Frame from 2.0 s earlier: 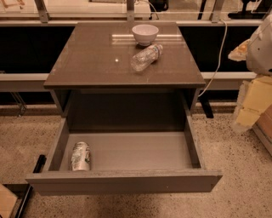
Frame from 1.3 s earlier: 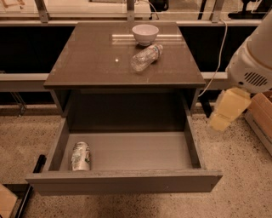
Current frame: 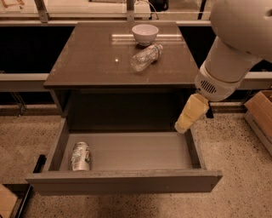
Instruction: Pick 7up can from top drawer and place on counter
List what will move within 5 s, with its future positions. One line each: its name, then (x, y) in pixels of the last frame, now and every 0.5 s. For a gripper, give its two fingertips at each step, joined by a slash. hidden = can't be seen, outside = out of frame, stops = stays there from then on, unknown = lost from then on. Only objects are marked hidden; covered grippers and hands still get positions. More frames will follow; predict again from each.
robot gripper with yellow fingers: (178, 130)/(208, 92) (159, 123)/(205, 98) (146, 119)/(197, 103) (137, 118)/(186, 106) (118, 120)/(167, 112) (104, 122)/(152, 118) (102, 124)/(150, 119) (91, 128)/(139, 121) (78, 131)/(127, 125) (69, 134)/(118, 130) (68, 138)/(117, 138)

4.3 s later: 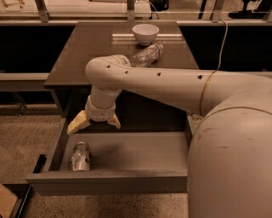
silver and green 7up can: (81, 158) (81, 158) (81, 158) (81, 158) (85, 158) (92, 157) (99, 152) (112, 138) (129, 114) (129, 113) (120, 103)
robot gripper with yellow fingers: (69, 133)/(119, 127) (68, 137)/(117, 135) (67, 142)/(116, 141) (67, 149)/(115, 147) (76, 156)/(107, 154) (81, 156)/(105, 154) (88, 148)/(110, 147) (100, 132)/(122, 131) (117, 106)/(138, 107) (117, 105)/(137, 107) (109, 94)/(129, 99)

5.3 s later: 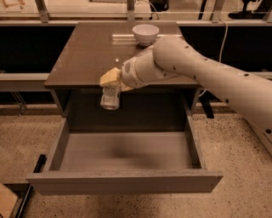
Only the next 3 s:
silver and green 7up can: (112, 94) (109, 78) (103, 59) (101, 51) (101, 52) (104, 57) (108, 60)
robot gripper with yellow fingers: (102, 84)/(121, 90) (98, 69)/(118, 74) (92, 49)/(112, 54) (90, 42)/(110, 47) (91, 43)/(110, 49) (93, 49)/(112, 54) (96, 53)/(116, 57)

